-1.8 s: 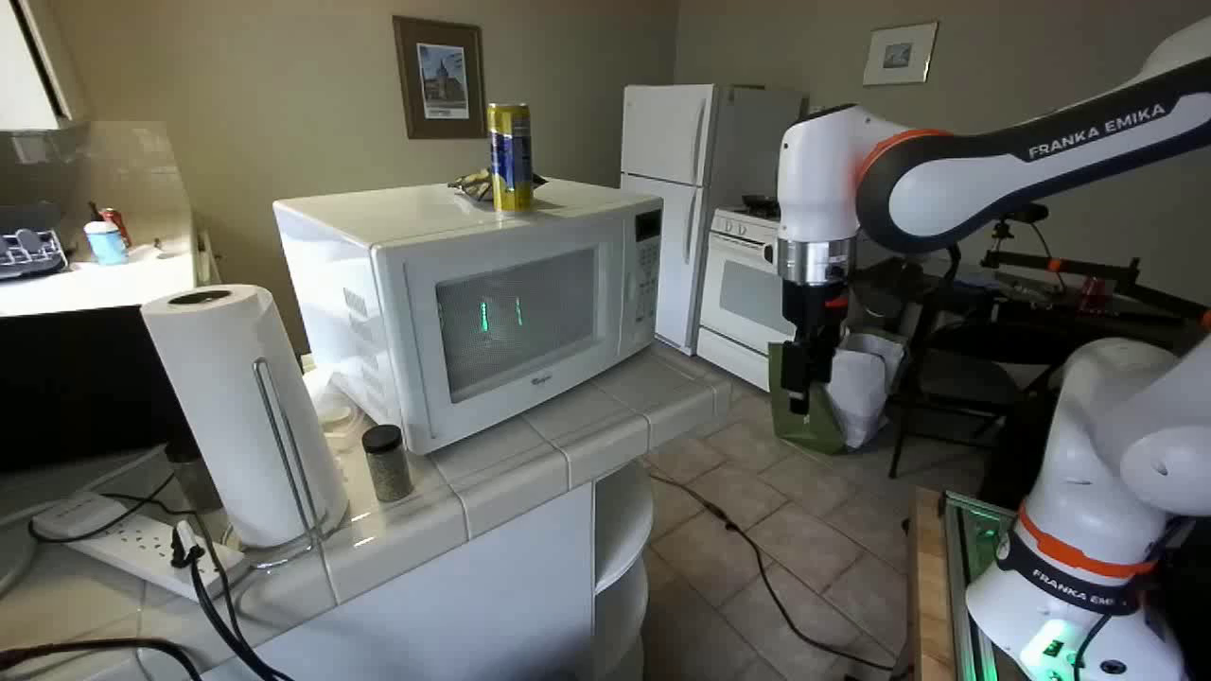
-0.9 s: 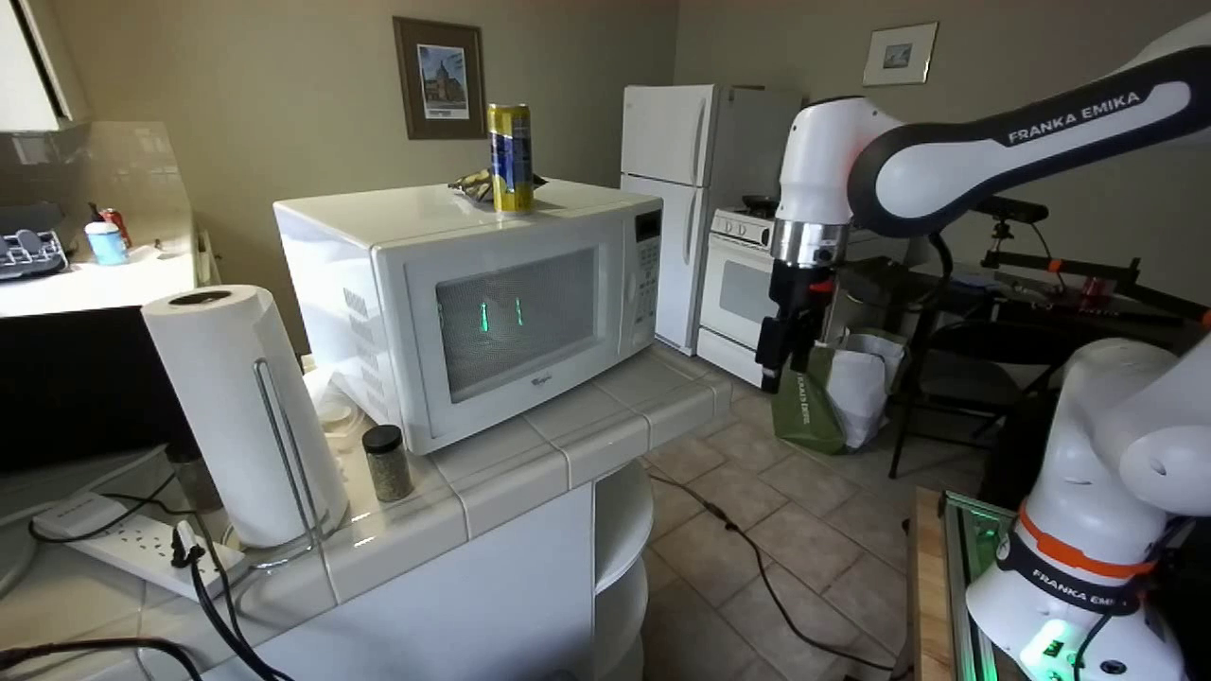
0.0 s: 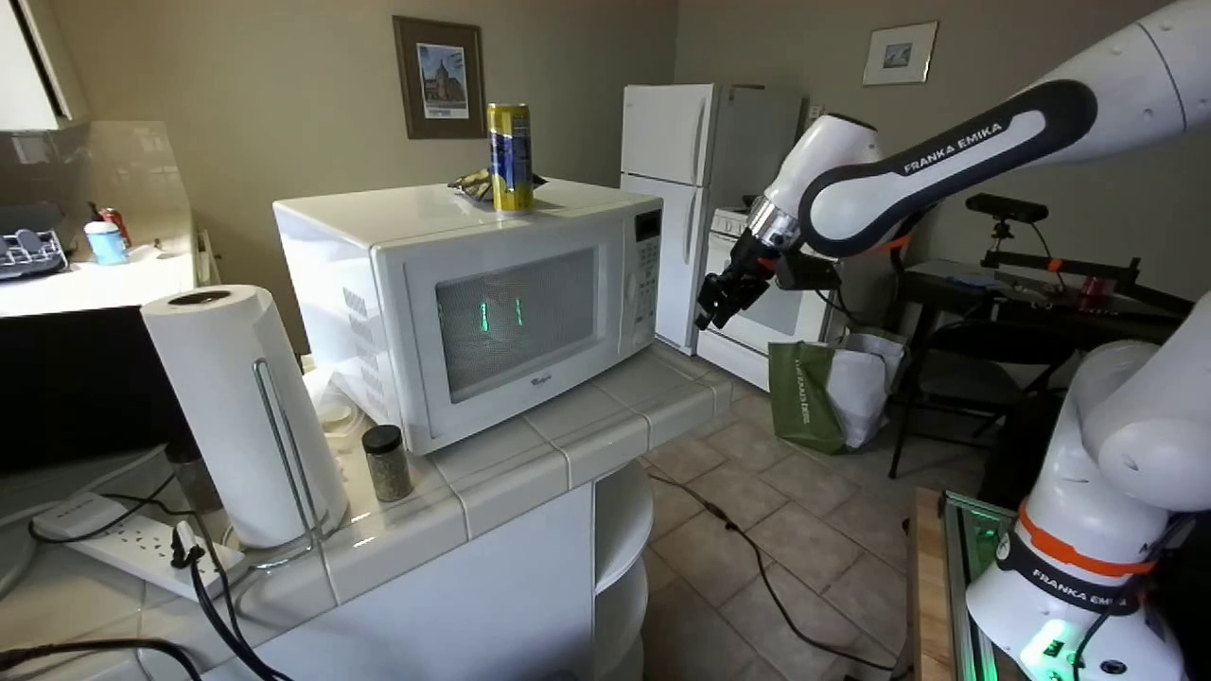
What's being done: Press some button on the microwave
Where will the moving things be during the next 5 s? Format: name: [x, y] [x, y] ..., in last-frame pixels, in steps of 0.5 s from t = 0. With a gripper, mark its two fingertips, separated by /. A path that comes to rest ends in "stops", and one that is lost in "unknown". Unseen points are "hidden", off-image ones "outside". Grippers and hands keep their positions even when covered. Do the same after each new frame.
gripper: [715, 326]/[699, 328] [700, 316]/[700, 316] [684, 297]/[684, 297] [675, 298]/[674, 298] [674, 297]/[673, 297] [660, 303]/[660, 303] [651, 304]/[651, 304] stops

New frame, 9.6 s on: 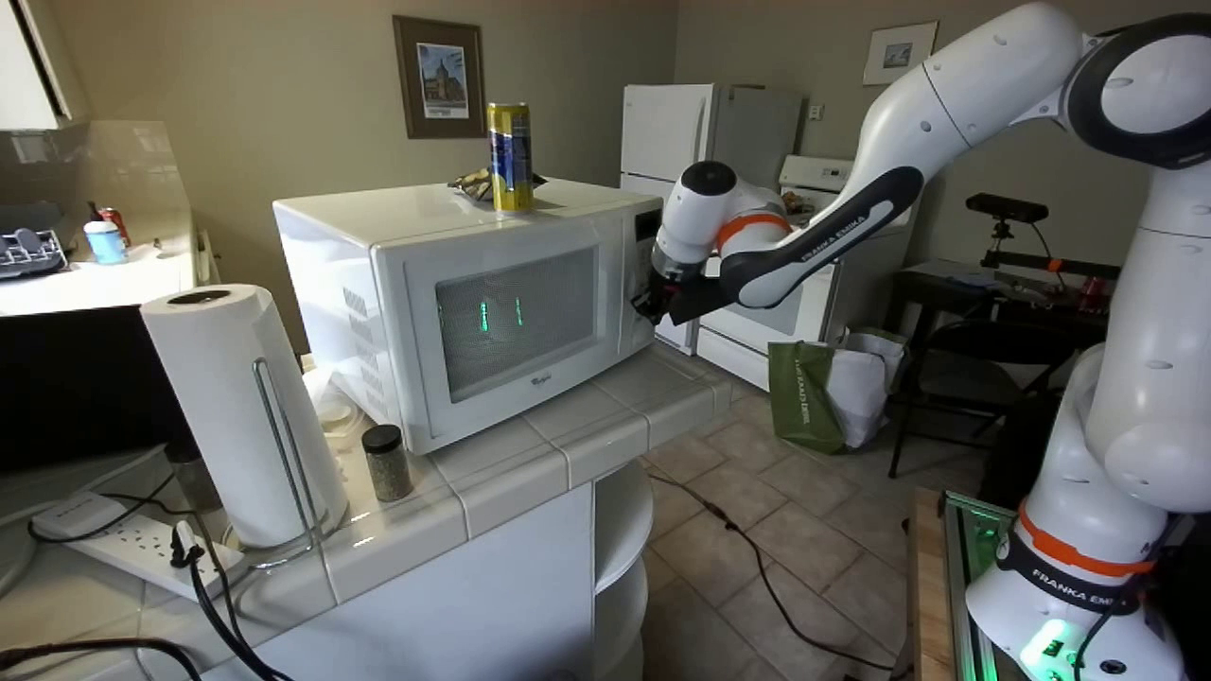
gripper: [653, 321]/[652, 321] [651, 318]/[651, 318] [651, 322]/[650, 322] [650, 323]/[649, 323] [648, 321]/[648, 321] [648, 321]/[647, 321] [647, 322]/[647, 322] [654, 330]/[654, 330] [665, 324]/[665, 324] [682, 306]/[670, 313] [719, 261]/[688, 275]

